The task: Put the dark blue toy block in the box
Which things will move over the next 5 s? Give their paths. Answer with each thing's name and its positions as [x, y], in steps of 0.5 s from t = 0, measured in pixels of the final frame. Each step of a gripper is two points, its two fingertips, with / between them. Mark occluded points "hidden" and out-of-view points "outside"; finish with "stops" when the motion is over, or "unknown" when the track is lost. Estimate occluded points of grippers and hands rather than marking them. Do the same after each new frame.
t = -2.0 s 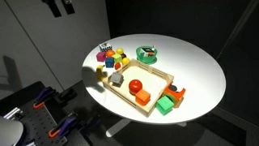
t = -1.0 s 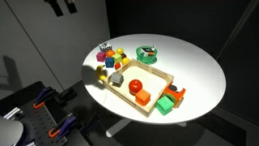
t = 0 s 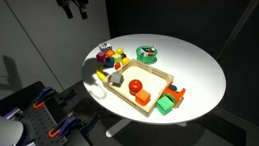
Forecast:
gripper: [85, 19]/[72, 19] [93, 25]/[80, 23] [99, 29]/[86, 26] [104, 32]/[91, 29] [105, 32]/[92, 30] [105, 36]/[93, 33] [108, 42]/[96, 39] [110, 50]/[98, 47] [112, 57]/[100, 54] [111, 60]/[100, 57] [112, 60]/[101, 57]

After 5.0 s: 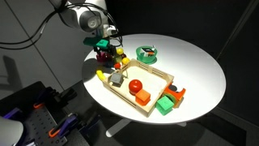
dark blue toy block: [110, 62] [110, 62] [110, 62] [110, 62] [110, 62] [110, 61] [111, 57] [120, 62] [129, 66] [136, 68] [137, 67]
gripper: [112, 60]/[101, 57] [113, 62]/[102, 59] [113, 63]/[102, 61] [114, 63]/[102, 61] [112, 63]/[105, 62] [113, 61]/[106, 60] [114, 56]/[107, 54] [121, 55]/[115, 52] [125, 60]/[120, 56] [122, 54]/[113, 48] [109, 49]/[97, 43]

